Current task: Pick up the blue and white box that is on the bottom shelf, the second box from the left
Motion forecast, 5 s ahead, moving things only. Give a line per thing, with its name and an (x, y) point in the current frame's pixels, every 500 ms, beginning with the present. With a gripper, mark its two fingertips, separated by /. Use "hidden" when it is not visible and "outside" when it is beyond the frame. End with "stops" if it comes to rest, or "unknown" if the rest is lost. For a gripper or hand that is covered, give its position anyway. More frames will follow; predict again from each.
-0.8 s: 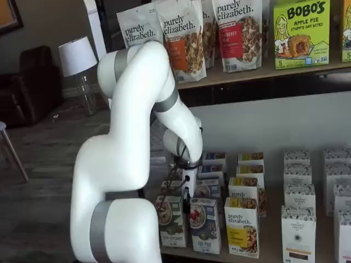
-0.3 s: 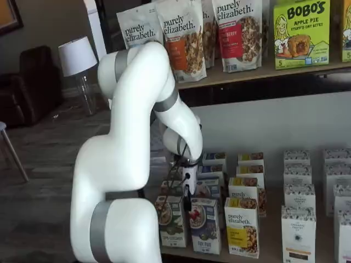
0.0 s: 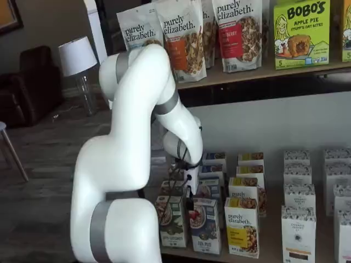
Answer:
gripper: (190, 208)/(194, 190) (195, 209)/(199, 191) (199, 209)/(202, 192) (199, 211)/(203, 195) (199, 215)/(202, 199) (198, 216)/(201, 201) (199, 215)/(202, 203) (199, 215)/(202, 203) (200, 213)/(202, 205) (199, 214)/(201, 205) (195, 214)/(197, 205)

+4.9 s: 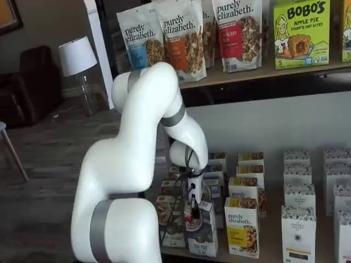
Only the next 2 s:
blue and white Flax Plus box: (201, 229) (195, 230) (189, 231) (180, 229) (173, 220)
gripper: (196, 214)/(198, 205) (190, 214)/(193, 205) (184, 215)/(186, 206) (175, 214)/(178, 205) (167, 204)/(171, 194)

